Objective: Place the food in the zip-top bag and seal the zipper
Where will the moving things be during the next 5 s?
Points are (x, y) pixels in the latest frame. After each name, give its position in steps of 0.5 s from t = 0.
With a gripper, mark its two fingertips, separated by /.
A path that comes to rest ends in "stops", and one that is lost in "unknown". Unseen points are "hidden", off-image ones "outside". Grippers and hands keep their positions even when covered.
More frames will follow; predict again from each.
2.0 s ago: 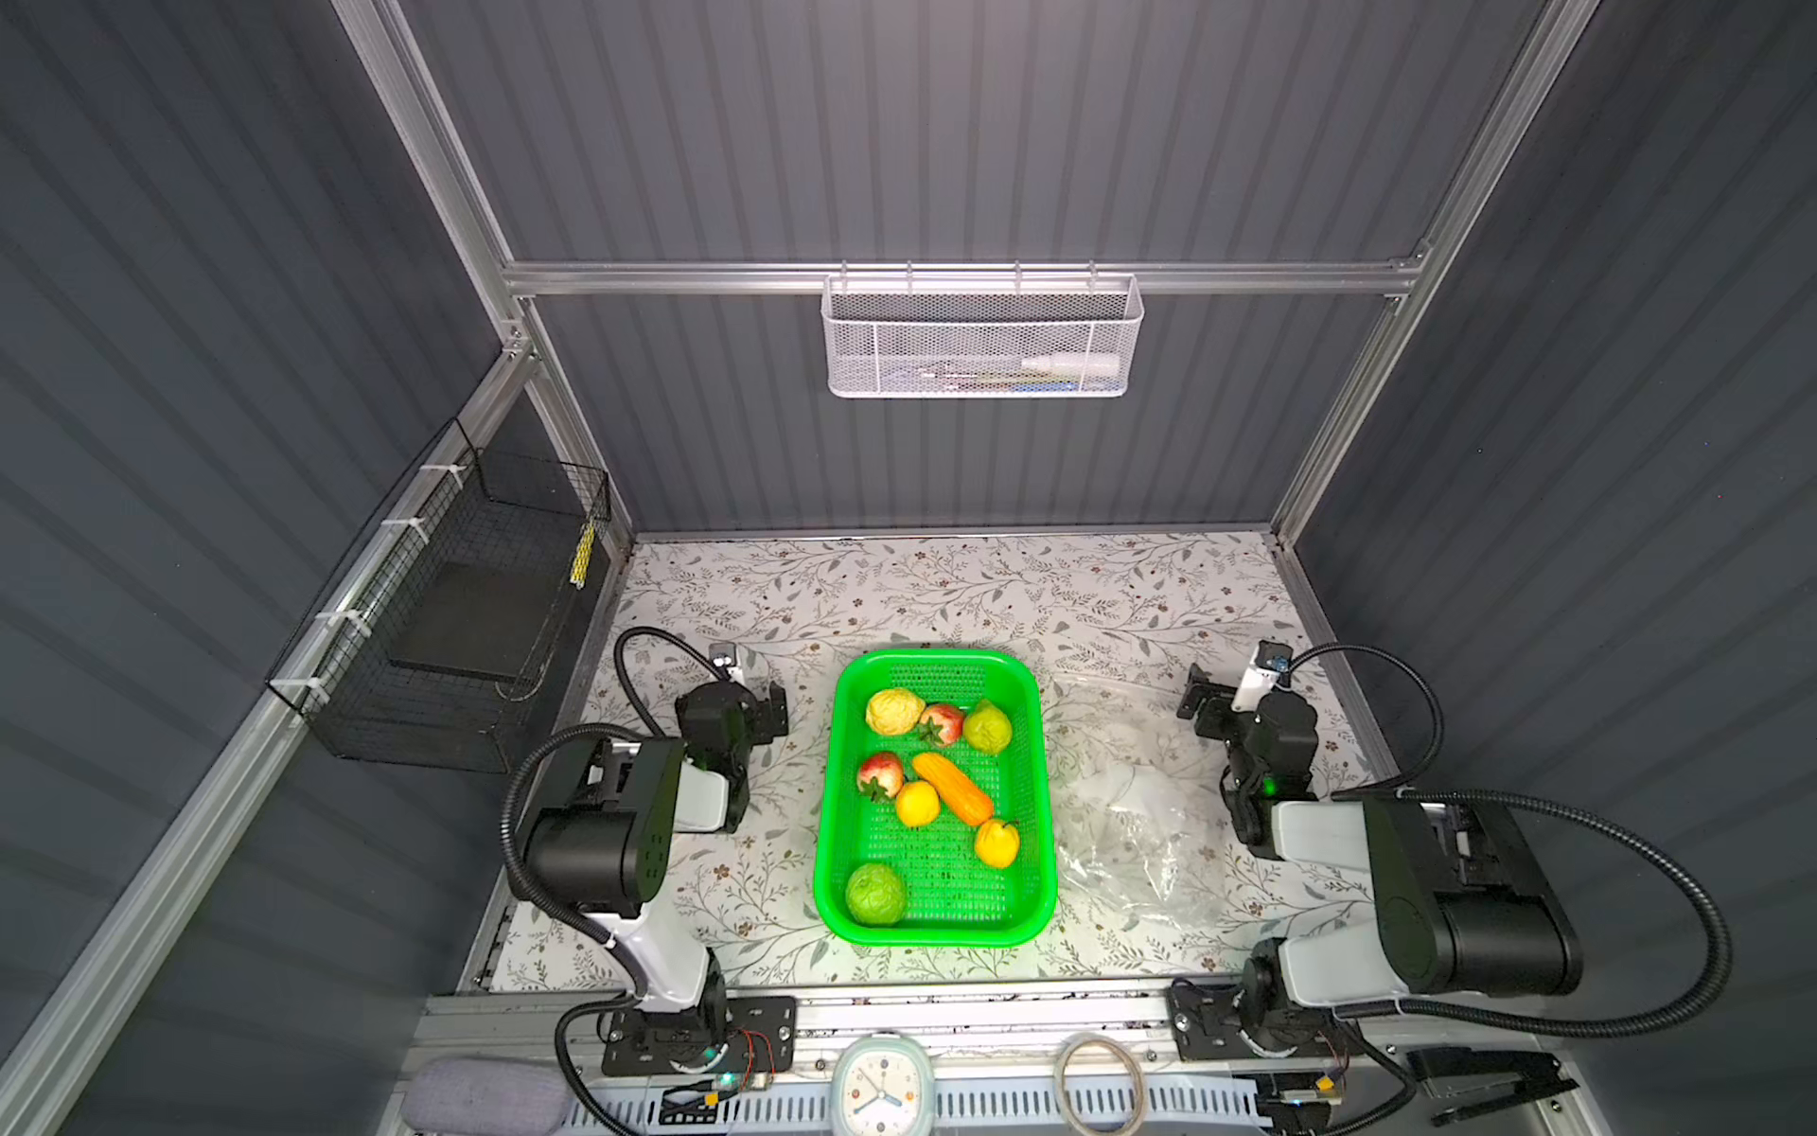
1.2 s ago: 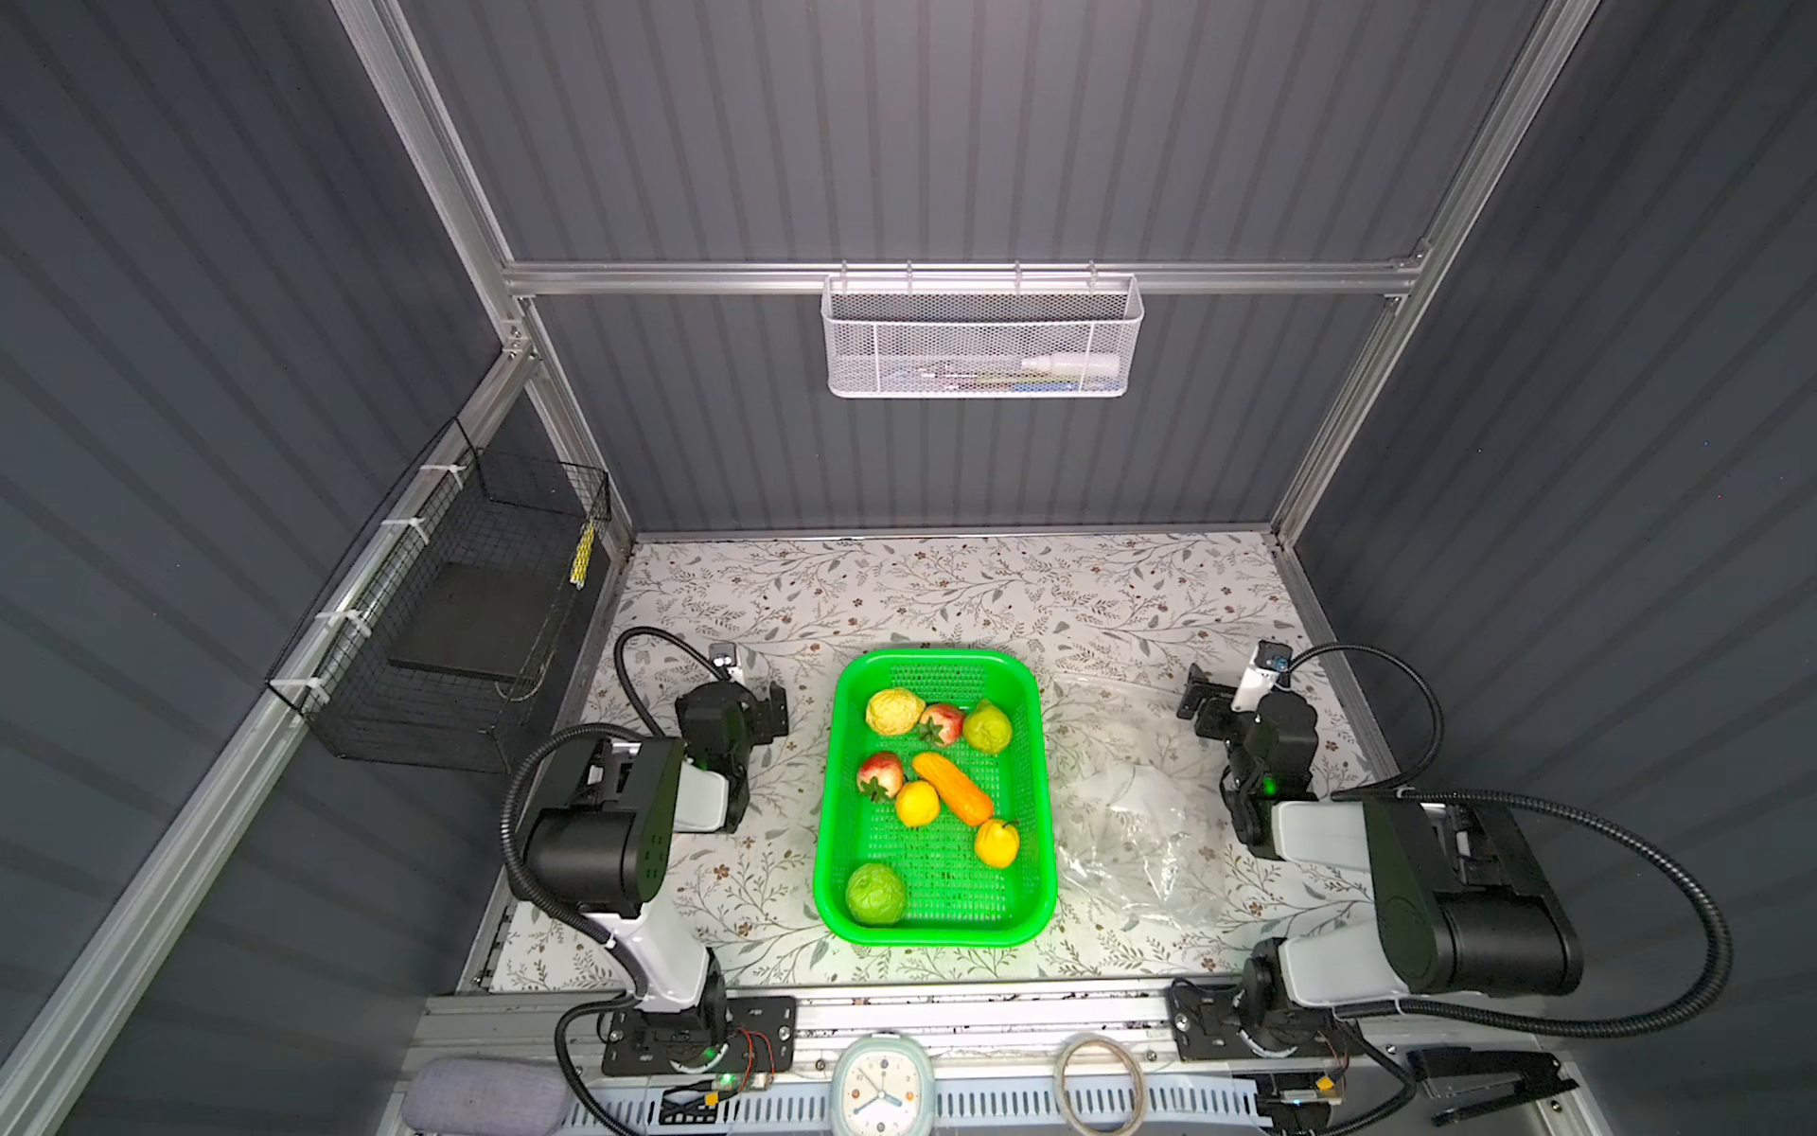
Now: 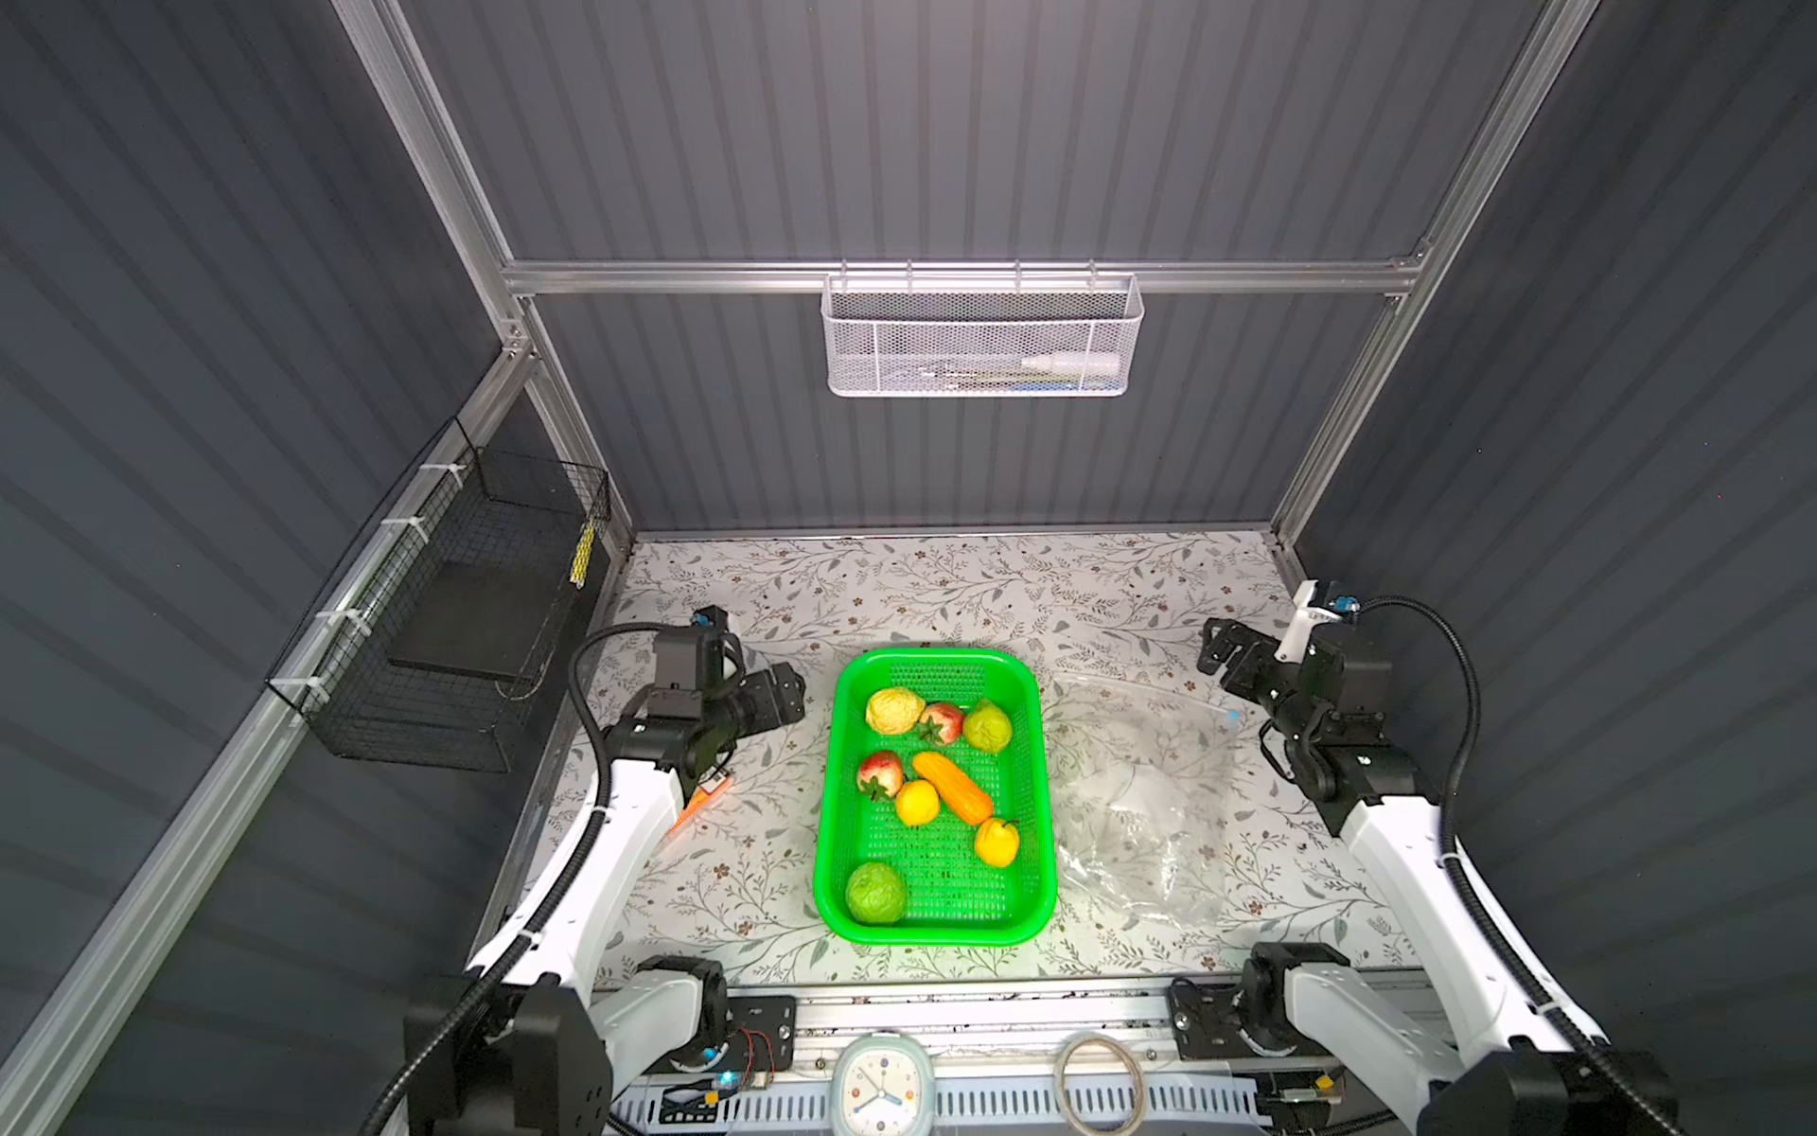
green plastic basket: (934, 792) (935, 792) (944, 792) (945, 791) (922, 741) (890, 664) (883, 649) stops
round yellow lemon: (917, 804) (918, 804) (925, 804) (925, 802) (906, 753) (880, 678) (877, 660) stops
yellow bell pepper: (996, 843) (997, 843) (1005, 843) (1006, 843) (981, 796) (943, 721) (932, 703) stops
orange carrot: (951, 787) (952, 787) (961, 787) (962, 787) (941, 742) (916, 671) (928, 646) stops
round green cabbage: (877, 895) (878, 894) (886, 893) (885, 889) (862, 828) (830, 737) (821, 714) stops
pale yellow potato: (894, 710) (895, 710) (903, 710) (904, 707) (888, 665) (866, 602) stops
yellow-green pear: (985, 730) (986, 730) (995, 730) (998, 728) (977, 688) (948, 627) (948, 612) stops
red apple: (940, 724) (940, 724) (950, 724) (952, 723) (933, 682) (907, 618) (911, 600) stops
red apple: (880, 772) (881, 772) (888, 772) (890, 771) (872, 724) (846, 652) (849, 635) stops
robot's left gripper: (743, 702)/(803, 685) (802, 772)/(856, 760) (834, 779)/(860, 775) (841, 778)/(858, 776) (836, 728)/(847, 728) (804, 626)/(817, 626) (780, 621)/(825, 619) (759, 612)/(814, 608) (778, 613)/(829, 606) stops
robot's right gripper: (1212, 624)/(1278, 650) (1187, 649)/(1242, 682) (1185, 651)/(1241, 682) (1174, 665)/(1230, 694) (1181, 669)/(1241, 699) (1199, 691)/(1260, 726) (1207, 722)/(1261, 766) (1186, 736)/(1227, 775) (1204, 744)/(1204, 744) (1163, 728)/(1209, 762) (1182, 735)/(1182, 735)

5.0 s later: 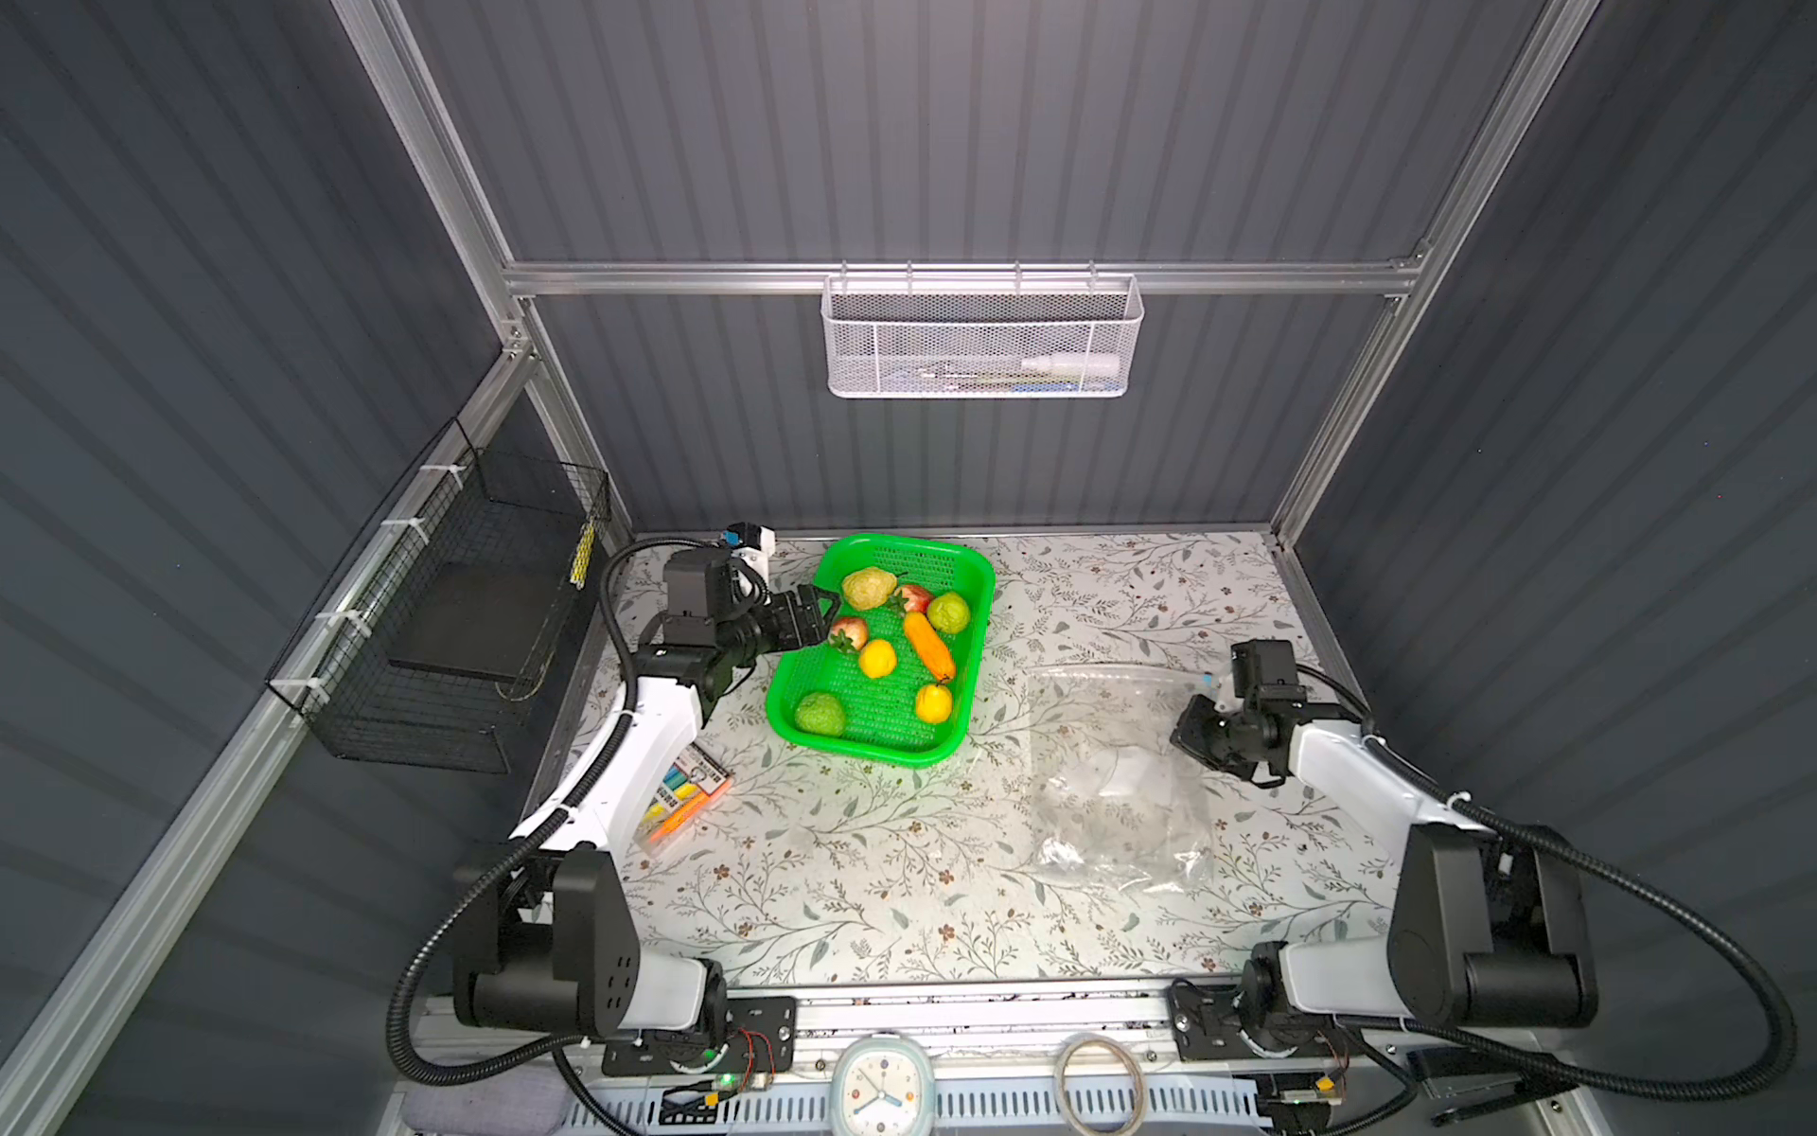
clear zip-top bag: (1119, 775) (1117, 711) (1114, 659) (1103, 659) (1093, 659) (1096, 662) (1093, 656) (1074, 599) (1079, 595) (1089, 603) (1104, 614)
robot's left gripper: (791, 607)/(839, 600) (847, 612)/(893, 604) (918, 628)/(946, 590) (970, 653)/(980, 605) (1016, 637)/(1017, 596) (1034, 628)/(1034, 613) (1035, 608)/(1035, 608) (1020, 537)/(1020, 536) (1042, 549)/(1042, 549) (1066, 602)/(1067, 602) (1085, 617)/(1086, 617)
robot's right gripper: (1182, 735)/(1182, 735) (1188, 597)/(1188, 597) (1116, 643)/(1116, 643) (1107, 648)/(1107, 648) (1108, 651)/(1108, 651) (1108, 652)/(1108, 652) (1105, 653)/(1134, 643) (1114, 640)/(1171, 620) (1096, 607)/(1163, 595) (1102, 586)/(1142, 599) (1103, 585)/(1143, 602)

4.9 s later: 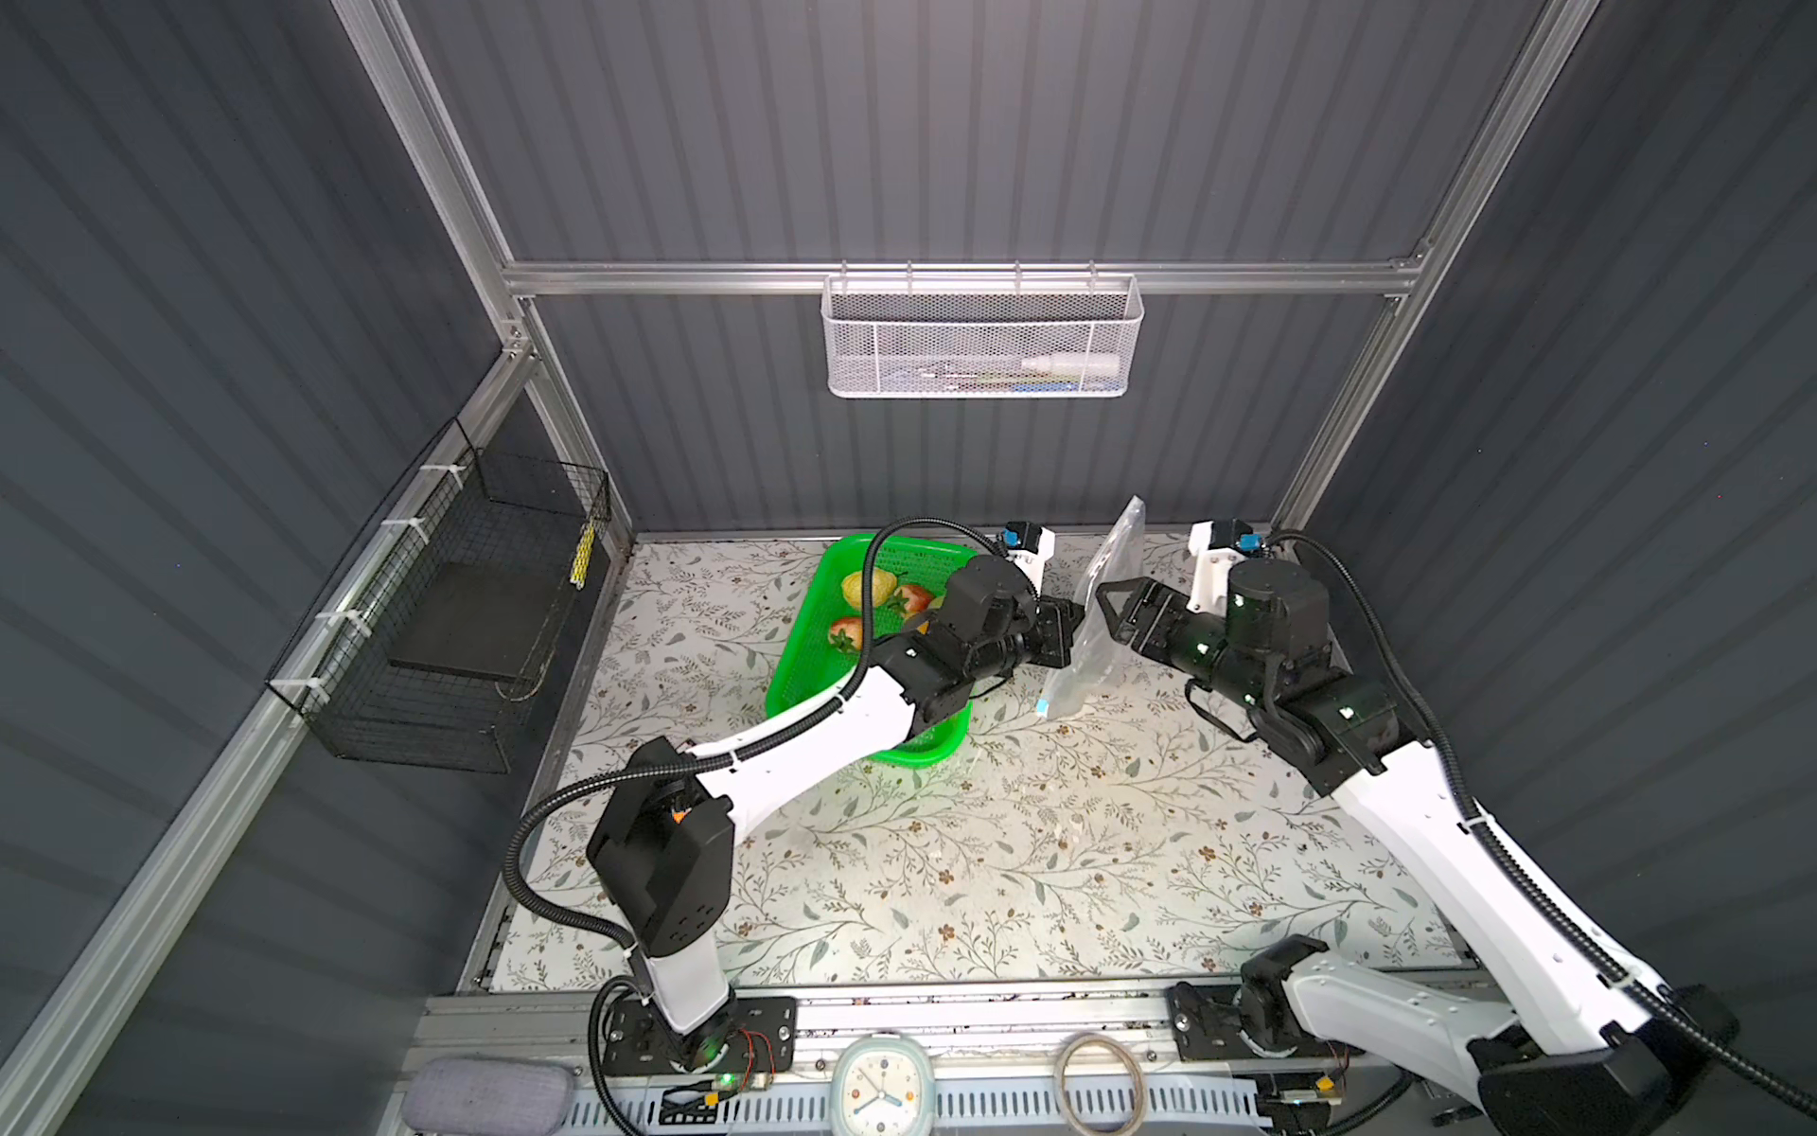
clear zip-top bag: (1096, 611) (1129, 625) (1136, 628) (1181, 611) (1167, 676) (1121, 713) (1121, 710) (1133, 699) stops
red apple: (849, 633) (849, 633) (849, 633) (849, 633) (849, 633) (849, 633) (849, 633) hidden hidden hidden (835, 670)
robot's left gripper: (1082, 613)/(1083, 613) (1106, 624)/(1107, 624) (1105, 623)/(1106, 623) (1133, 604)/(1134, 604) (1112, 672)/(1113, 672) (1012, 677)/(1013, 677) (990, 669)/(1009, 672) (875, 630)/(936, 629) (841, 668)/(899, 666) (848, 724)/(905, 722) (857, 770)/(917, 765)
robot's right gripper: (1101, 587)/(1140, 604) (1101, 599)/(1144, 617) (1150, 614)/(1167, 620) (1219, 603)/(1219, 603) (1170, 630)/(1170, 630) (1113, 646)/(1113, 646) stops

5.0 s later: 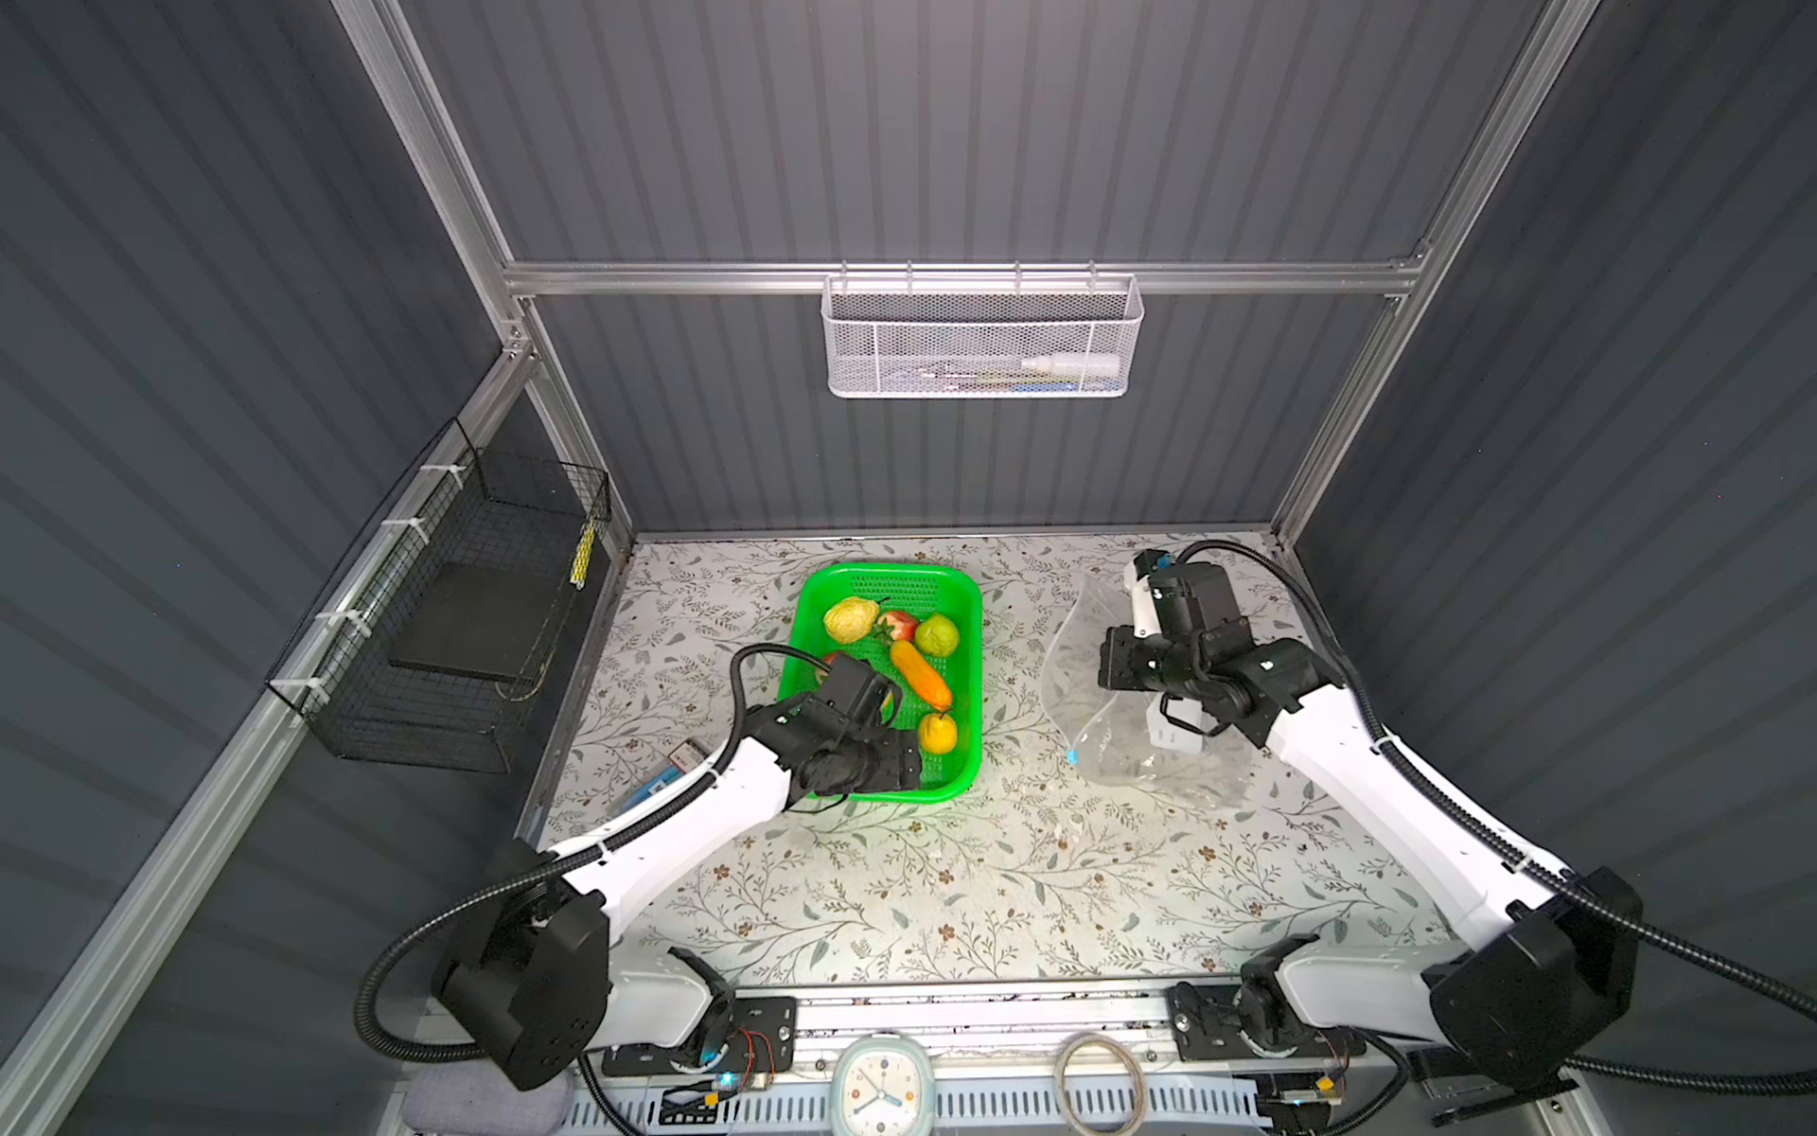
round yellow lemon: hidden hidden hidden hidden hidden hidden hidden (1008, 662) (1039, 665) (1090, 697) (1141, 729)
robot's left gripper: (857, 770)/(917, 765) (839, 691)/(898, 686) (842, 693)/(898, 687) (854, 693)/(900, 689) (852, 696)/(899, 692) (858, 692)/(893, 689) (880, 646)/(916, 640) (995, 659)/(1028, 658) (1032, 659)/(1062, 658) (1020, 673)/(1053, 671) (1011, 692)/(1057, 692)
robot's right gripper: (1104, 645)/(1104, 645) (1109, 643)/(1109, 643) (1107, 646)/(1107, 646) (1107, 649)/(1107, 649) (1107, 649)/(1107, 649) (1111, 647)/(1111, 647) (1100, 649)/(1100, 649) (1080, 640)/(1080, 640) (1059, 639)/(1059, 639) stops

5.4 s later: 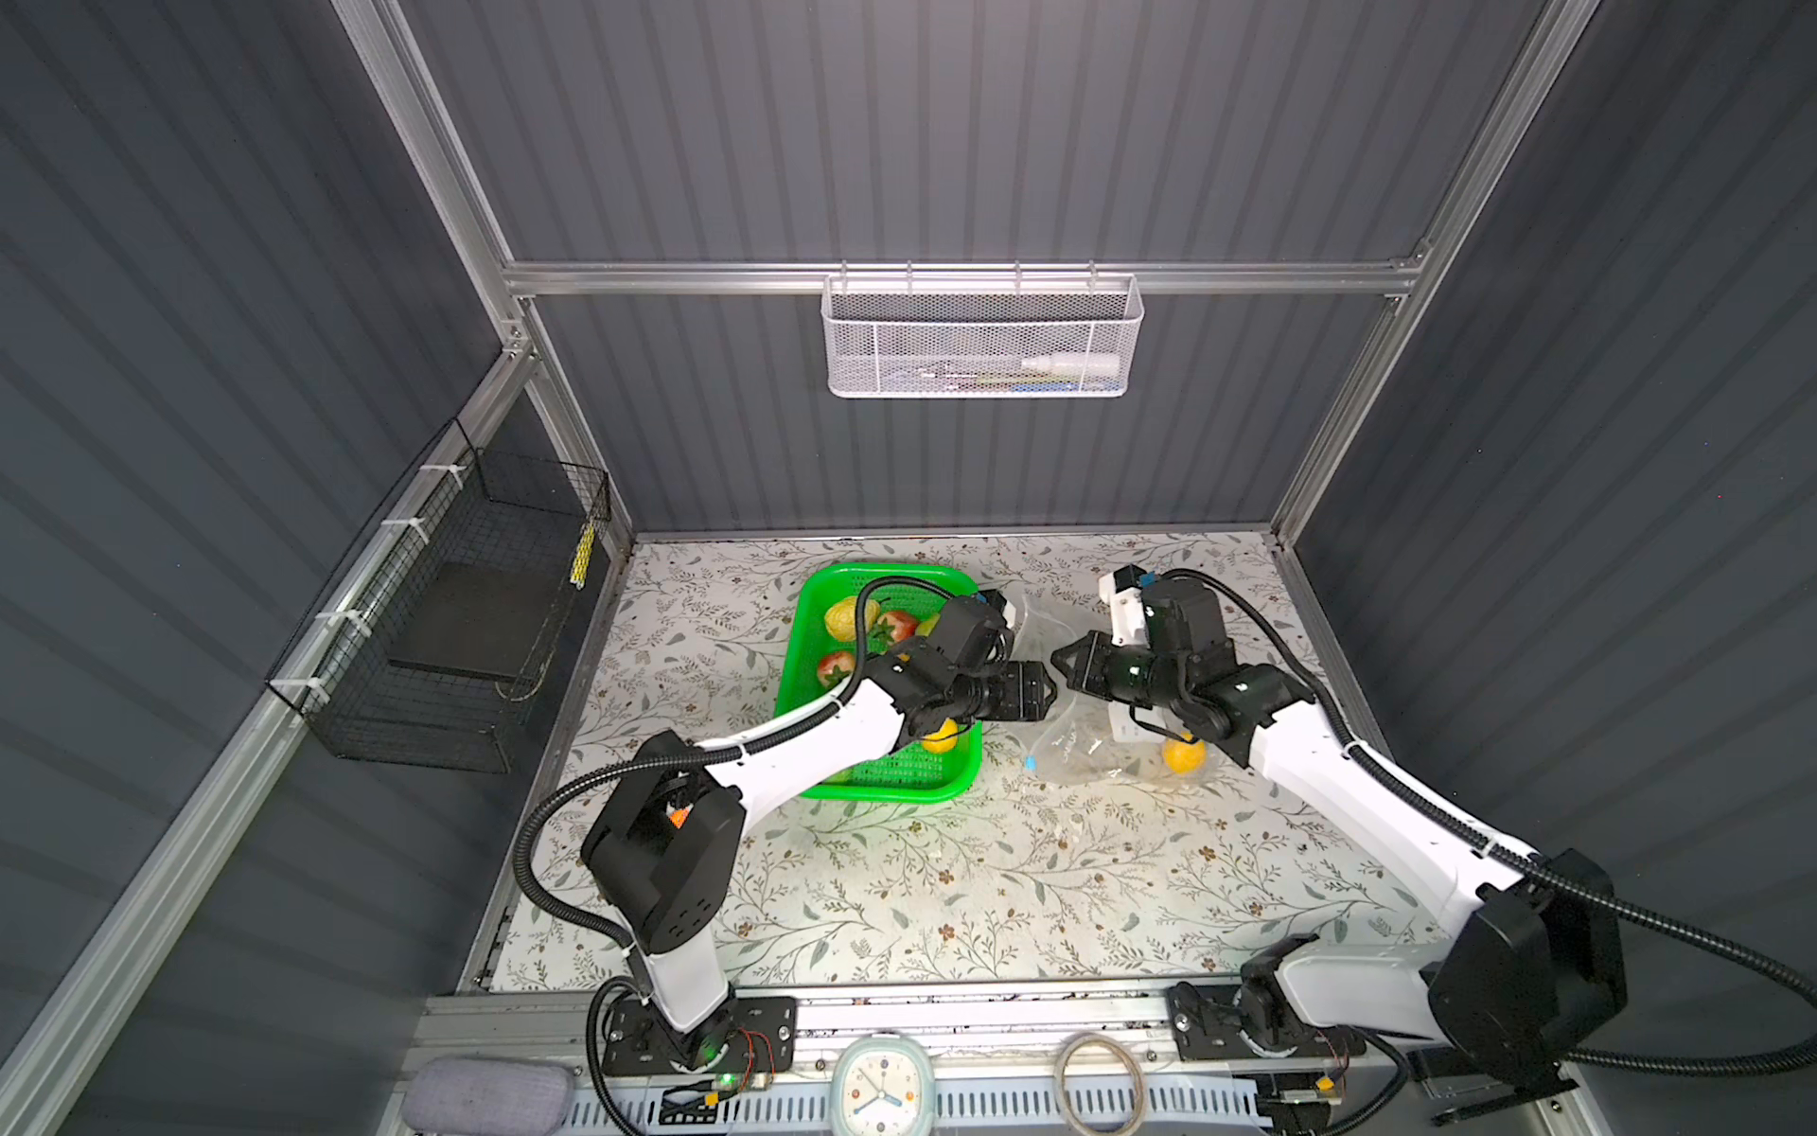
yellow bell pepper: (937, 733) (937, 733) (937, 733) (937, 733) (937, 733) hidden hidden hidden hidden hidden (1005, 676)
robot's left gripper: (1007, 693)/(1057, 693) (976, 646)/(1042, 646) (885, 672)/(952, 683) (885, 705)/(937, 728) (903, 715)/(951, 737) (908, 712)/(955, 733) (918, 712)/(949, 726) (917, 704)/(947, 717) (904, 684)/(935, 696) (894, 678)/(926, 684) (966, 649)/(996, 654)

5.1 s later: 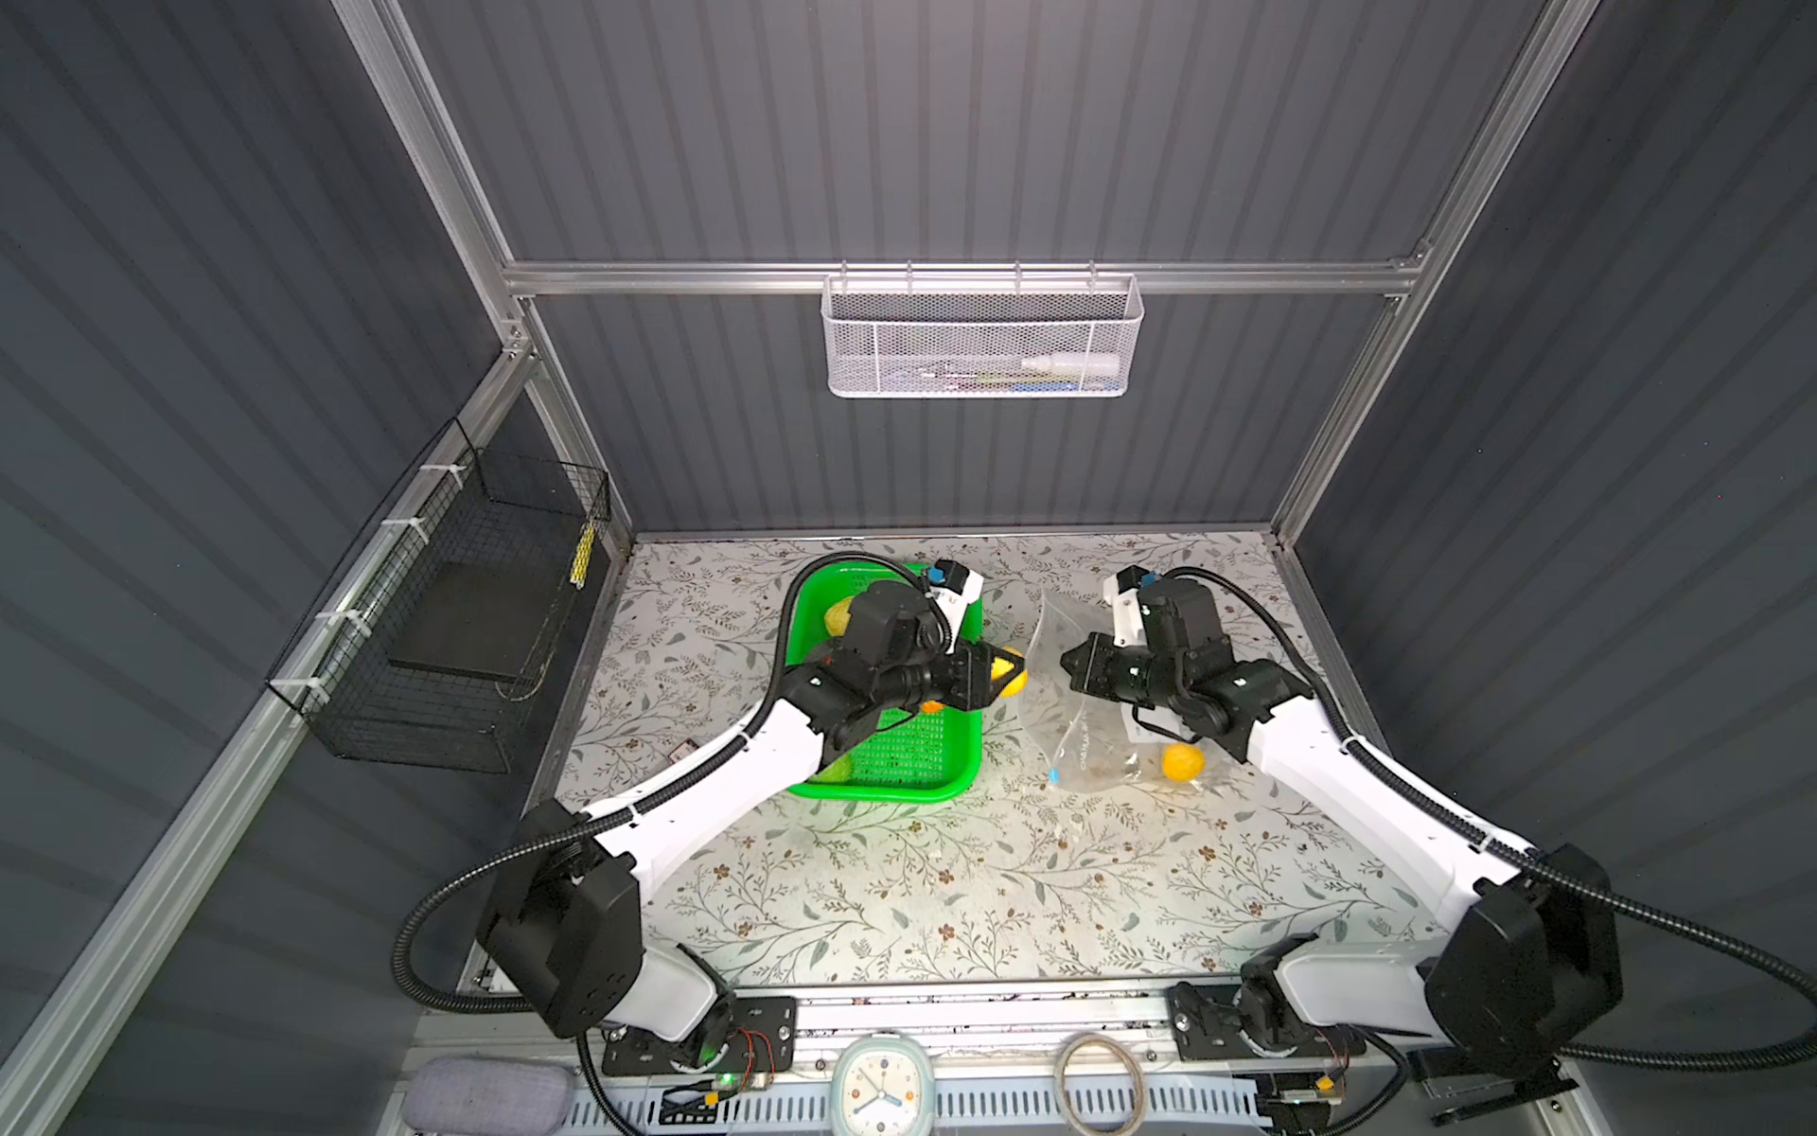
yellow bell pepper: (1005, 676) (1031, 666) (1048, 679) (1052, 707) hidden hidden hidden hidden hidden hidden hidden
robot's left gripper: (992, 657)/(1021, 665) (1023, 648)/(1053, 652) (1033, 665)/(1063, 666) (1026, 686)/(1065, 690) (1020, 684)/(1071, 689) (986, 625)/(1046, 626) (873, 635)/(941, 625) (873, 658)/(938, 658) (873, 662)/(935, 662) (874, 673)/(926, 671) (876, 685)/(918, 684)

